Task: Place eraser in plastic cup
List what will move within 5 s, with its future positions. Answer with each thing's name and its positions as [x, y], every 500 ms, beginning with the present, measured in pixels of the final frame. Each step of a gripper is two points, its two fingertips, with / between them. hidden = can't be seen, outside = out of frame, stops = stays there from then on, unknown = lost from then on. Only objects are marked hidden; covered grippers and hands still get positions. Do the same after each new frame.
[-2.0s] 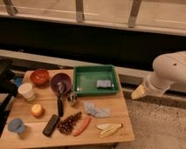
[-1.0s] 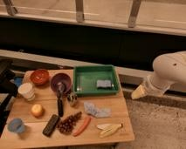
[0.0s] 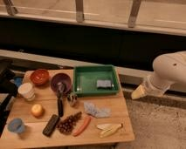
robot's right gripper: [136, 97]/[159, 94] [135, 97]/[158, 93] [114, 99]/[135, 92] [101, 103]/[122, 94] [94, 105]/[115, 94] [72, 108]/[92, 95] [56, 107]/[77, 94] [57, 106]/[78, 93] [52, 110]/[73, 97] [48, 118]/[68, 106] [46, 122]/[66, 110]

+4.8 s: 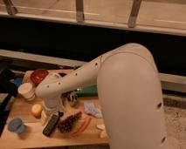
black rectangular eraser: [51, 126] [51, 126] [51, 126] [51, 126] [51, 126] [52, 126] [52, 127] [52, 128] [50, 125] [40, 118] [28, 115]
robot's right gripper: [46, 123]/[66, 110] [46, 122]/[66, 110] [46, 123]/[65, 111] [46, 124]/[66, 113] [46, 125]/[65, 115] [47, 126]/[62, 118] [53, 122]/[58, 120] [54, 118]/[55, 118] [52, 117]/[53, 116] [44, 108]/[45, 107] [26, 104]/[27, 103]

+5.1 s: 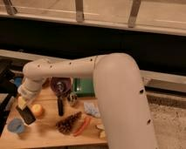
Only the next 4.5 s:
black rectangular eraser: [26, 114] [20, 113] [14, 112] [11, 113] [10, 116] [11, 117] [12, 119] [12, 120] [13, 121] [13, 122]
robot's right gripper: [26, 104]/[28, 103] [23, 103]/[25, 103] [14, 101]/[16, 100] [8, 103]/[9, 102] [8, 106]/[9, 105] [11, 107]/[12, 106] [12, 108]/[13, 107] [12, 109]/[13, 108] [12, 110]/[15, 108] [10, 115]/[21, 105]

